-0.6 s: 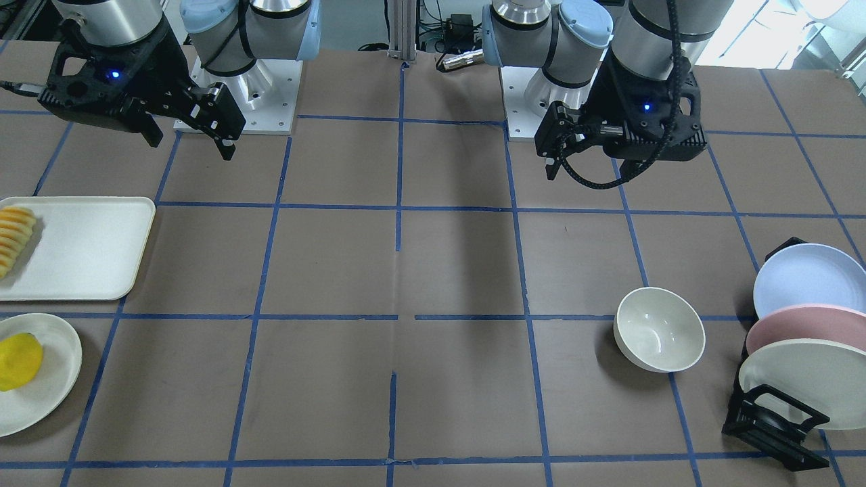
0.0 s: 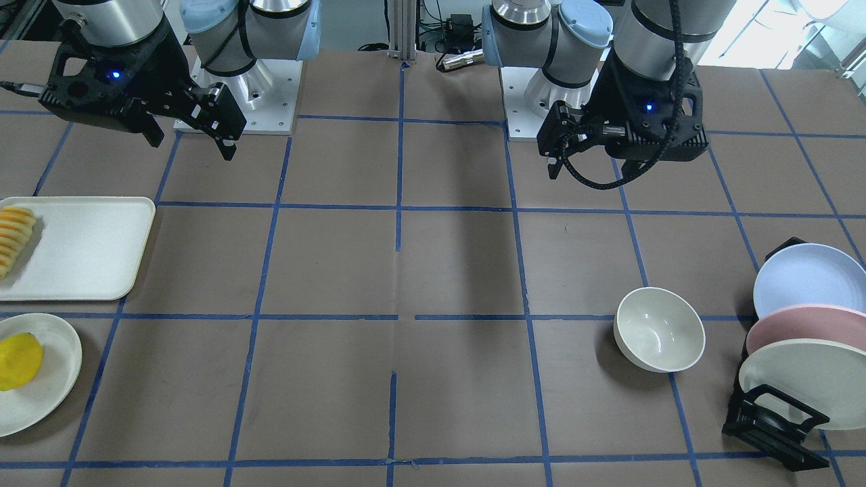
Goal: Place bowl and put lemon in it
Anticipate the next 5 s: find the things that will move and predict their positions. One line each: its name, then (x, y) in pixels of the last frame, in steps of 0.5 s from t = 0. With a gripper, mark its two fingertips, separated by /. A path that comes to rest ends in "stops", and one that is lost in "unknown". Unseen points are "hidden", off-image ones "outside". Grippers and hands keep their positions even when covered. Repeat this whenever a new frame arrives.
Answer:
white bowl: (659, 330) (659, 330) (659, 330) (659, 330) (657, 330) (654, 330) (641, 328) (581, 316) (522, 305) (471, 297) (434, 296)
yellow lemon: (16, 361) (16, 361) (16, 361) (16, 361) (16, 361) (16, 361) (16, 361) (16, 361) (16, 361) (22, 351) (38, 324)
robot's left gripper: (622, 179)/(555, 177) (707, 229)/(647, 230) (751, 287)/(699, 289) (725, 312)/(678, 312) (704, 324)/(661, 325) (697, 329)/(658, 330) (680, 332)/(674, 333) (681, 328)/(681, 328) (613, 314)/(613, 314) (484, 310)/(484, 310) (442, 307)/(442, 307)
robot's right gripper: (230, 156)/(164, 143) (222, 160)/(156, 147) (176, 193)/(114, 174) (131, 238)/(72, 218) (83, 270)/(22, 252) (25, 310)/outside (10, 346)/outside (25, 360)/outside (38, 367)/outside (17, 361)/outside (10, 332)/outside

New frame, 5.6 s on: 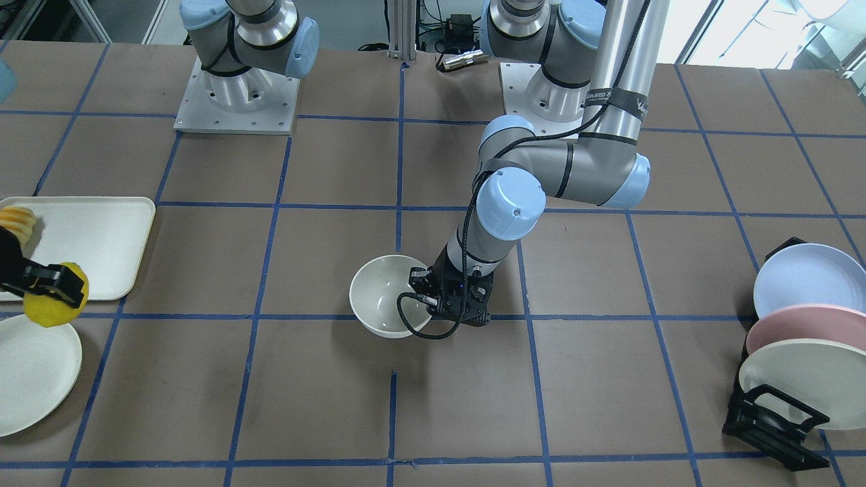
yellow lemon: (56, 295) (155, 283) (255, 271) (307, 274) (345, 283) (383, 291) (396, 297) (399, 302) stops
robot's left gripper: (431, 307)/(431, 307) (438, 321)/(427, 318) (515, 311)/(462, 302) (567, 262)/(510, 256) (596, 215)/(535, 210) (606, 195)/(542, 192) (609, 184)/(544, 181) stops
robot's right gripper: (73, 301)/(31, 294) (167, 279)/(124, 274) (281, 265)/(241, 259) (352, 278)/(313, 276) (394, 283)/(359, 282) (404, 289)/(370, 288) (416, 293)/(384, 292) (416, 295)/(384, 295) (417, 297)/(367, 296) (362, 280)/(306, 274) (257, 219)/(195, 210)

